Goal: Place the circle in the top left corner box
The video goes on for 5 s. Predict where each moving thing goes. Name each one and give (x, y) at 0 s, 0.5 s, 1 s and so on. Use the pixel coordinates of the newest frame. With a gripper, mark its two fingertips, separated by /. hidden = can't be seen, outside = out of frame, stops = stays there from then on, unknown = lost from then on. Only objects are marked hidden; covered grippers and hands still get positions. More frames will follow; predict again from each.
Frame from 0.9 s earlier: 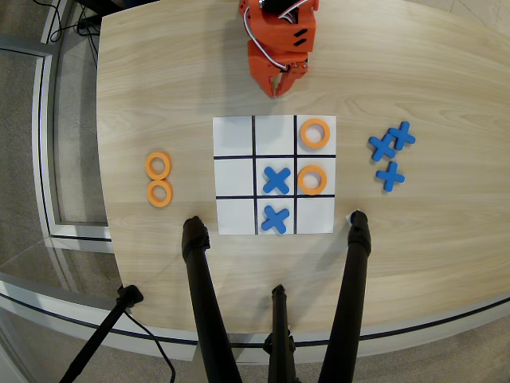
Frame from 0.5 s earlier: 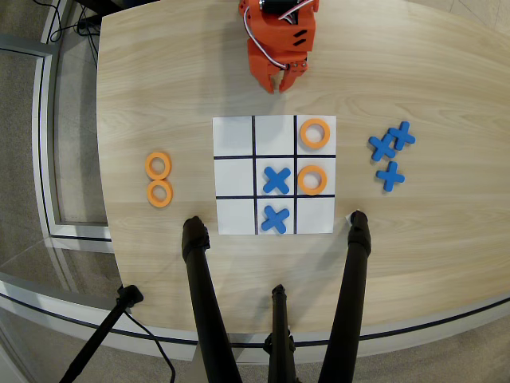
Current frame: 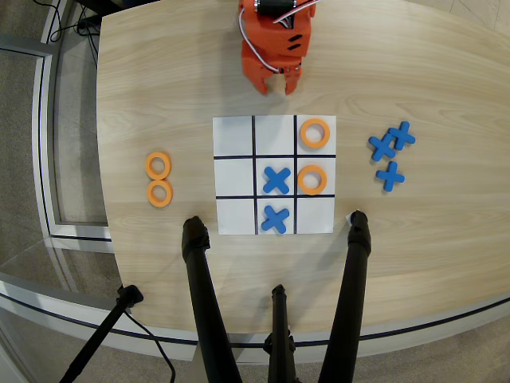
orange ring: (158, 165) (158, 165) hidden hidden hidden (157, 157) (179, 163) (207, 170) (234, 177) (276, 196) (310, 214)
gripper: (267, 93)/(284, 93) (208, 145)/(233, 155) (159, 181)/(180, 194) (158, 167)/(177, 180) (159, 160)/(177, 172) (160, 153)/(176, 164) (166, 141)/(169, 143) (200, 135)/(202, 137) (246, 182)/(250, 184) (325, 195)/(329, 196) (320, 214)/(324, 215)

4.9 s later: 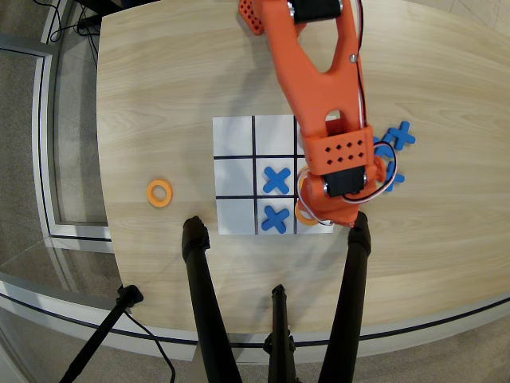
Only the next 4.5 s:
orange ring: (309, 211) (312, 223) (312, 215) (314, 214) (315, 213) hidden (316, 211) stops
gripper: (321, 214)/(324, 215) (323, 226)/(326, 227) (322, 217)/(326, 218) (322, 216)/(325, 217) (325, 215)/(333, 216) (320, 228)/(336, 230) (302, 142)/(319, 142) (286, 106)/(287, 106) (250, 89)/(250, 89) (199, 8)/(199, 8)

